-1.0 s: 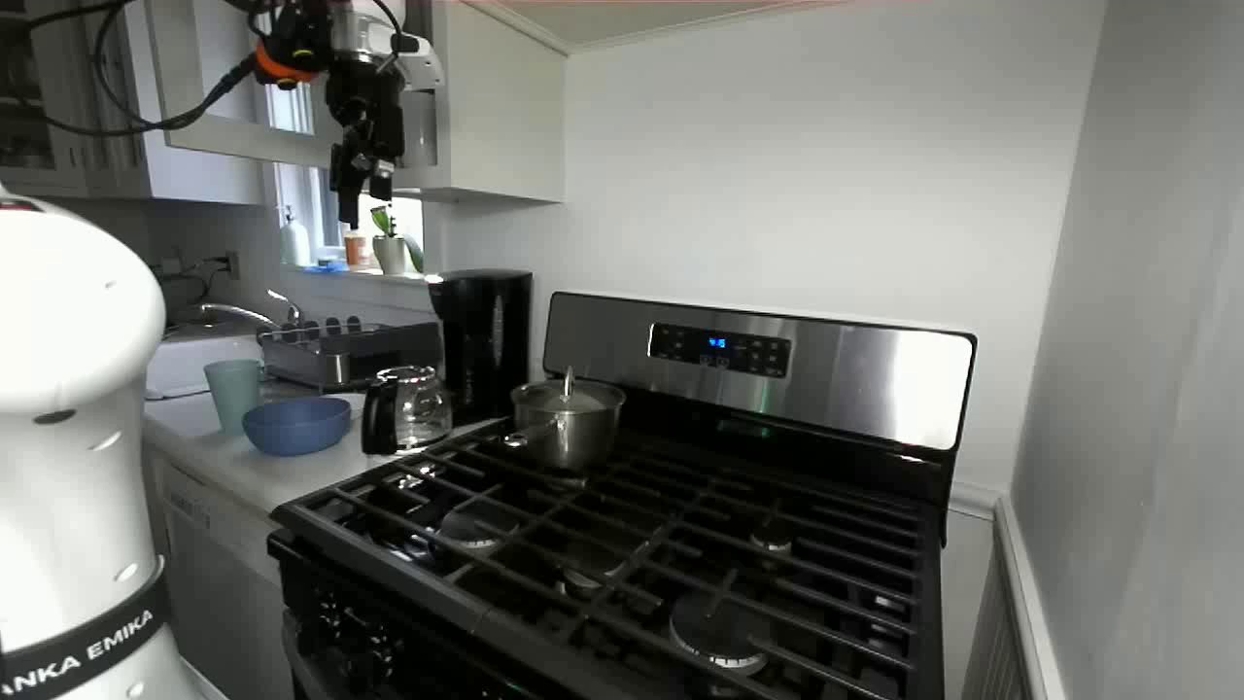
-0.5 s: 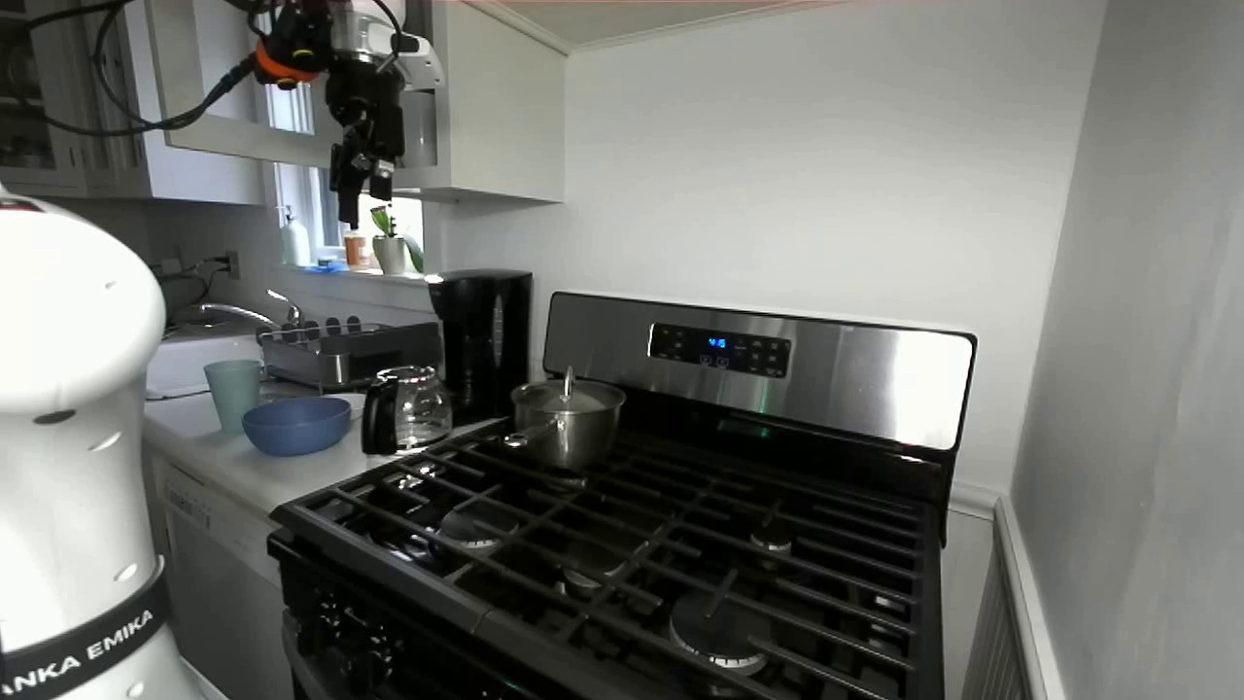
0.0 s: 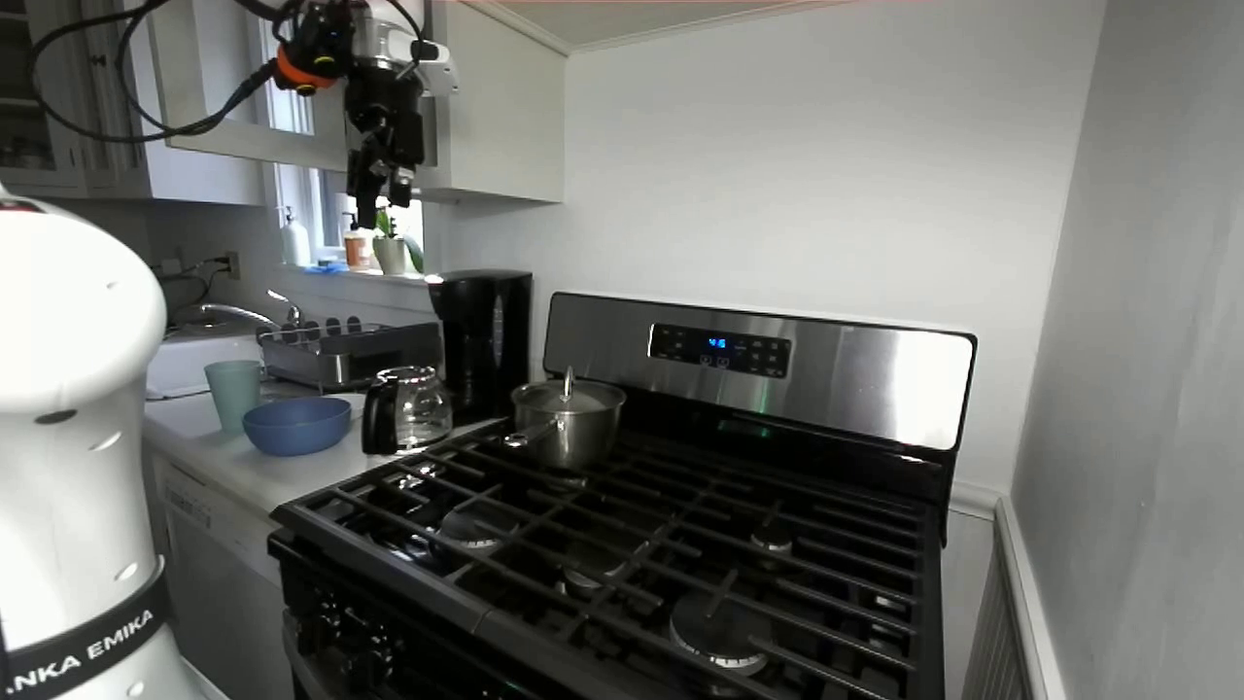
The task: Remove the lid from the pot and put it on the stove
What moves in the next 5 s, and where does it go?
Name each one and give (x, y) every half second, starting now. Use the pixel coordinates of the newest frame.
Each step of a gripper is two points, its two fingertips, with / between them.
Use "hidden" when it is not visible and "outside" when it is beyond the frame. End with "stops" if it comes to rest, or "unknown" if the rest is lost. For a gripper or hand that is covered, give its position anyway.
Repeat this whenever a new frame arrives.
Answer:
steel pot lid: (568, 395) (568, 395) (568, 395) (568, 395) (568, 395) (568, 395) (568, 395) (567, 394) (559, 376) (557, 353) (580, 378)
gripper: (402, 205)/(372, 227) (515, 265)/(463, 280) (551, 324)/(494, 332) (561, 323)/(506, 331) (576, 331)/(526, 336) (591, 350)/(543, 353) (587, 377)/(550, 377) (575, 384)/(563, 383) (566, 361)/(559, 361) (568, 337)/(559, 336) (583, 360)/(576, 357)

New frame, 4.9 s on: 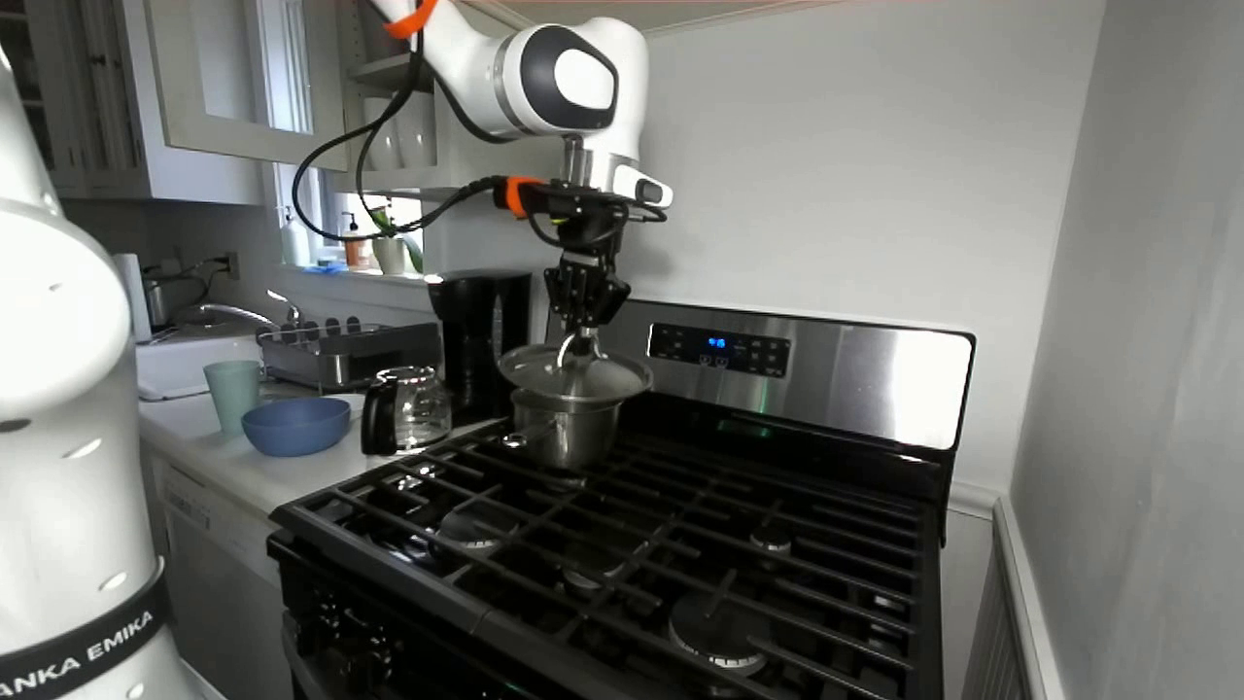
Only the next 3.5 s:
steel pot lid: (575, 371) (607, 419) (612, 467) (606, 501) (594, 521) (587, 529) stops
gripper: (582, 355)/(575, 353) (607, 402)/(603, 398) (610, 448)/(607, 444) (610, 492)/(608, 487) (589, 504)/(587, 500) (587, 511)/(583, 506) (600, 498)/(581, 478) (640, 390)/(590, 383)

